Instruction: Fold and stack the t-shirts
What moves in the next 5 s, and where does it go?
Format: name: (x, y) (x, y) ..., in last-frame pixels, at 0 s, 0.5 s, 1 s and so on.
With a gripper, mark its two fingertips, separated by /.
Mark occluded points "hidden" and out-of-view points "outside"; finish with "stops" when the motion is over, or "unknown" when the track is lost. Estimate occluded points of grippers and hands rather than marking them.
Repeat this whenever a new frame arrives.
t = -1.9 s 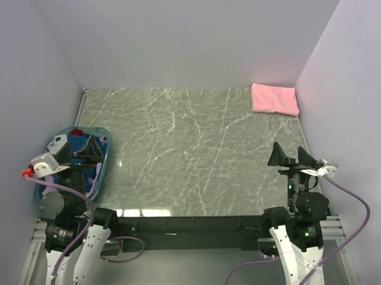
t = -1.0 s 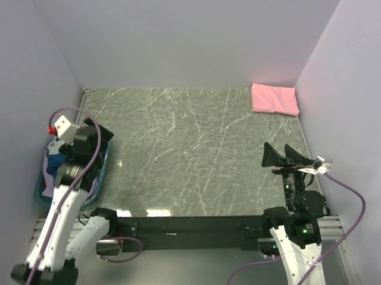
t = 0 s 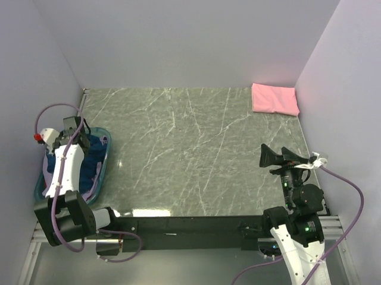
dark blue t-shirt: (76, 160) (106, 137) (205, 106) (223, 168) (223, 169) (223, 168) (219, 162) (214, 153) (213, 151) (213, 151) (202, 151)
robot's left gripper: (74, 161)/(74, 160) (98, 104)/(98, 104) (195, 83)/(195, 83) (144, 125)/(163, 119) (173, 176)/(189, 173) (175, 168)/(180, 167) (179, 139)/(181, 139) (155, 109)/(169, 105) (168, 142)/(184, 137) (187, 166)/(198, 164) (174, 163)/(174, 163)
robot's right gripper: (264, 143)/(281, 146) (265, 140)/(282, 145) (264, 136)/(283, 140) (251, 141)/(270, 142) (230, 161)/(246, 162) (228, 180)/(245, 181) (220, 189)/(228, 188) (161, 174)/(169, 172) (209, 160)/(224, 159) (228, 168)/(244, 169) (230, 168)/(245, 169)

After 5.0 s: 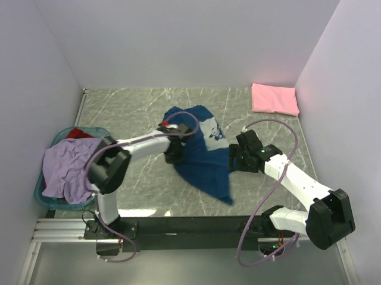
dark blue t-shirt: (201, 151) (167, 155) (167, 155) (172, 147) (176, 141) (176, 141) (176, 141) (176, 141) (176, 142) (176, 145) (176, 145)
robot's left gripper: (174, 163)/(174, 163) (137, 156)/(152, 152) (139, 176)/(144, 174) (142, 173)/(146, 172) (140, 158)/(153, 154) (146, 181)/(156, 179) (163, 180)/(171, 182) (163, 182)/(168, 184) (167, 182)/(167, 182) (187, 188)/(191, 189) (163, 186)/(176, 186)
robot's right gripper: (230, 168)/(245, 169) (220, 168)/(233, 169) (183, 164)/(187, 164) (189, 155)/(192, 156) (202, 143)/(207, 144) (198, 160)/(204, 160) (212, 164)/(219, 163) (228, 165)/(234, 166) (228, 165)/(234, 166) (231, 163)/(238, 164) (231, 163)/(237, 164)

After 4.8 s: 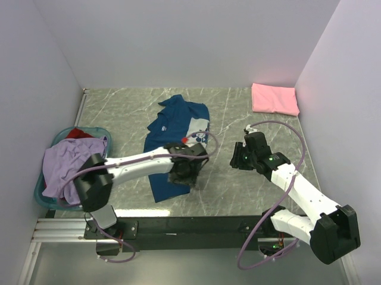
dark blue t-shirt: (176, 145) (177, 145) (177, 145) (178, 143) (177, 133) (175, 132) (173, 130) (171, 130) (173, 129) (180, 123) (191, 124)
robot's left gripper: (177, 185)/(190, 187) (149, 194)/(160, 194) (157, 196)/(163, 196) (159, 191)/(159, 191) (156, 121)/(156, 121) (150, 114)/(150, 114) (134, 112)/(134, 112) (131, 113)/(131, 113) (122, 113)/(122, 113) (111, 108)/(111, 108) (54, 73)/(54, 73)
robot's right gripper: (231, 163)/(238, 164) (230, 164)/(237, 164) (230, 164)/(236, 164) (223, 164)/(229, 164) (197, 167)/(207, 166) (181, 166)/(191, 166) (163, 174)/(173, 170) (165, 182)/(173, 177) (182, 177)/(182, 177) (252, 129)/(252, 129) (308, 100)/(308, 100)

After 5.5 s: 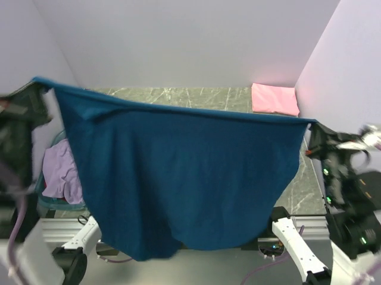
dark blue t-shirt: (182, 171) (189, 169) (193, 165) (193, 156) (193, 153) stops
robot's left gripper: (41, 77)/(41, 77) (127, 118)/(127, 118) (131, 100)/(131, 100) (122, 92)/(137, 86) (138, 144)/(151, 139) (148, 167)/(151, 166) (134, 163)/(138, 162) (121, 159)/(135, 155) (137, 169)/(147, 166) (136, 180)/(146, 177) (132, 178)/(143, 176)
robot's right gripper: (314, 118)/(314, 118) (261, 133)/(261, 133) (252, 116)/(252, 116) (247, 96)/(258, 97) (231, 145)/(239, 147) (238, 161)/(243, 163) (247, 162)/(251, 164) (254, 160)/(260, 162) (224, 160)/(230, 160) (228, 175)/(234, 176) (231, 174)/(237, 175)

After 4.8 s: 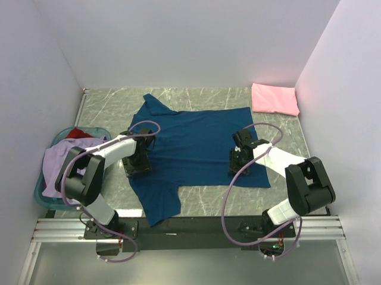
dark blue t-shirt: (192, 152) (192, 151) (191, 148) (191, 149) (191, 150) (191, 152) (191, 152) (191, 153) (190, 157) (189, 161) (189, 161)
robot's left gripper: (133, 179)/(144, 176) (129, 176)/(142, 174) (124, 168)/(141, 165) (158, 185)/(164, 185) (172, 198)/(175, 199) (180, 201)/(189, 204) (149, 179)/(158, 178) (143, 188)/(152, 187) (140, 196)/(152, 193) (134, 196)/(152, 192) (128, 173)/(148, 165)
robot's right gripper: (230, 174)/(236, 175) (231, 173)/(237, 175) (232, 172)/(239, 173) (232, 166)/(239, 166) (233, 165)/(241, 166) (234, 165)/(241, 166) (230, 169)/(237, 169) (222, 179)/(230, 179) (224, 186)/(232, 185) (223, 187)/(232, 186) (195, 188)/(202, 185)

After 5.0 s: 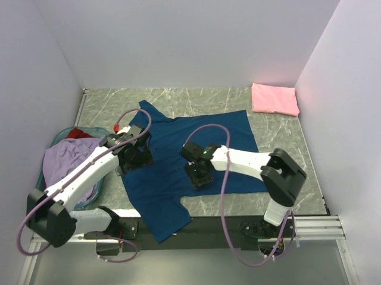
robot's left gripper: (127, 173)/(147, 165) (121, 171)/(141, 162) (121, 166)/(140, 156) (126, 116)/(137, 106) (133, 106)/(140, 101) (137, 105)/(143, 102) (143, 103)/(143, 103) (141, 104)/(141, 104) (138, 91)/(138, 91) (138, 96)/(138, 96) (138, 98)/(138, 98)
robot's right gripper: (195, 189)/(201, 186) (197, 198)/(204, 195) (202, 181)/(209, 178) (221, 136)/(228, 137) (217, 141)/(223, 142) (217, 144)/(223, 145) (217, 144)/(223, 145) (230, 123)/(236, 125) (241, 111)/(246, 113) stops

